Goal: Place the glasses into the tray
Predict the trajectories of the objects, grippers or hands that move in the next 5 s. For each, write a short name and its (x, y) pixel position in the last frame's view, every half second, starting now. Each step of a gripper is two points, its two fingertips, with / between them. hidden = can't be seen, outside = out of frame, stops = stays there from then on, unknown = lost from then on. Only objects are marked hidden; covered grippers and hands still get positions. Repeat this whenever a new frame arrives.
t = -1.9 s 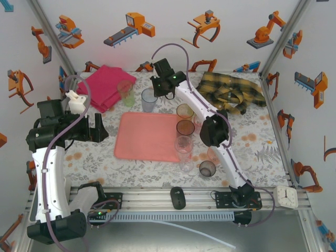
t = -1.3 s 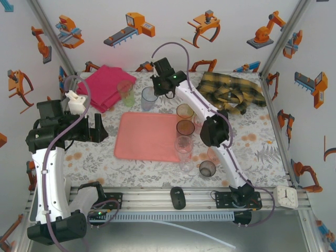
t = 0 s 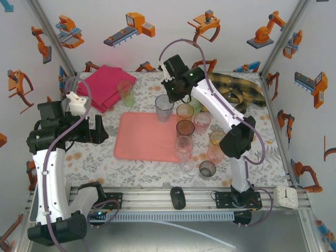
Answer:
robot's left gripper: (87, 123)/(106, 126) (88, 125)/(107, 128) (88, 125)/(107, 128) (88, 125)/(107, 128) (88, 125)/(107, 128) (88, 125)/(107, 128) (87, 125)/(106, 128) (85, 125)/(105, 128) (83, 120)/(103, 123) (84, 105)/(103, 106) (92, 93)/(110, 93)
robot's right gripper: (169, 93)/(169, 93) (167, 96)/(167, 96) (167, 99)/(168, 98) (168, 99)/(168, 99) (168, 98)/(170, 97) (167, 99)/(172, 96) (165, 97)/(173, 93) (165, 92)/(174, 88) (167, 88)/(176, 84) (172, 83)/(182, 79) (166, 79)/(176, 77)

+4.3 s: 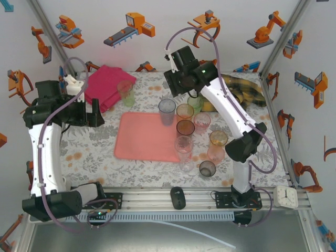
tall green glass: (126, 93) (126, 93) (126, 93) (126, 93) (126, 93) (126, 93) (126, 93) (127, 94) (126, 94) (127, 99) (130, 107)
robot's left gripper: (83, 110)/(102, 112) (88, 96)/(107, 97) (101, 79)/(116, 80) (113, 74)/(125, 75) (115, 77)/(124, 78) (117, 78)/(124, 80) (120, 81)/(123, 82) (121, 81)/(123, 82) (120, 80)/(122, 80) (118, 79)/(120, 79) (124, 93)/(126, 93)
robot's right gripper: (171, 84)/(181, 80) (169, 80)/(179, 77) (174, 86)/(185, 84) (197, 98)/(208, 97) (198, 102)/(209, 100) (198, 102)/(209, 100) (197, 103)/(208, 101) (197, 103)/(208, 101) (196, 103)/(206, 102) (194, 101)/(204, 100) (197, 103)/(207, 102)

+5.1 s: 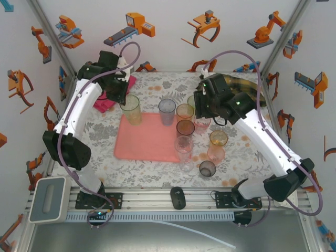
tall green glass: (131, 110) (145, 121) (157, 123) (162, 122) (164, 123) (166, 125) stops
robot's left gripper: (126, 95)/(128, 96) (143, 107)/(145, 108) (157, 107)/(159, 108) (162, 107)/(164, 109) (166, 109)/(168, 110) (167, 111)/(168, 112) (167, 111)/(169, 113) (166, 111)/(169, 114) (166, 109)/(170, 112) (162, 109)/(166, 113) (152, 100)/(159, 107)
robot's right gripper: (198, 103)/(208, 102) (206, 107)/(218, 107) (210, 109)/(221, 109) (211, 110)/(222, 110) stops

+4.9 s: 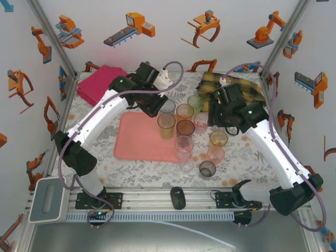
short green glass: (195, 104) (195, 104) (195, 104) (195, 104) (195, 104) (195, 104) (196, 105) (197, 104) (198, 101) (199, 95) (201, 89)
robot's left gripper: (155, 101)/(162, 108) (124, 98)/(136, 106) (113, 102)/(129, 111) (112, 103)/(128, 112) (110, 104)/(126, 112) stops
robot's right gripper: (212, 112)/(223, 113) (210, 110)/(222, 111) (208, 95)/(217, 98) (204, 92)/(213, 94) (203, 94)/(210, 95) (205, 96)/(210, 97) (204, 95)/(208, 95) (204, 98)/(206, 98) (205, 94)/(205, 94) (206, 89)/(206, 89) (210, 80)/(210, 80)

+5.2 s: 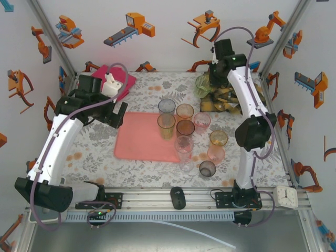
short green glass: (203, 87) (208, 85) (211, 92) (201, 102) (187, 114) (173, 126) (158, 139) (160, 141) (162, 143) (161, 144) (160, 146)
robot's left gripper: (107, 105)/(124, 114) (108, 108)/(125, 117) (111, 111)/(127, 119) (110, 111)/(127, 118) (108, 111)/(125, 117) (96, 109)/(115, 113) (96, 109)/(114, 113) (96, 111)/(115, 115) stops
robot's right gripper: (213, 78)/(213, 78) (219, 77)/(219, 77) (221, 82)/(221, 82) (210, 91)/(210, 91) (189, 107)/(189, 107) (169, 122)/(169, 122) (164, 126)/(164, 126) (164, 128)/(164, 128) (168, 131)/(168, 131) (166, 132)/(166, 132) (166, 134)/(166, 134)

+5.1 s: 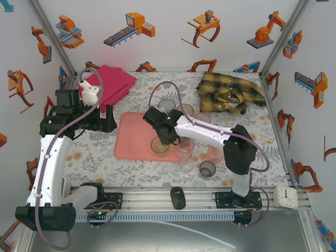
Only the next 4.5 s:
robot's right gripper: (166, 135)/(166, 134) (165, 135)/(166, 135) (165, 136)/(166, 136) (164, 137)/(167, 135) (162, 135)/(166, 133) (163, 134)/(167, 132) (162, 130)/(167, 128) (189, 110)/(195, 110) (229, 129)/(237, 132) (228, 132)/(235, 136)

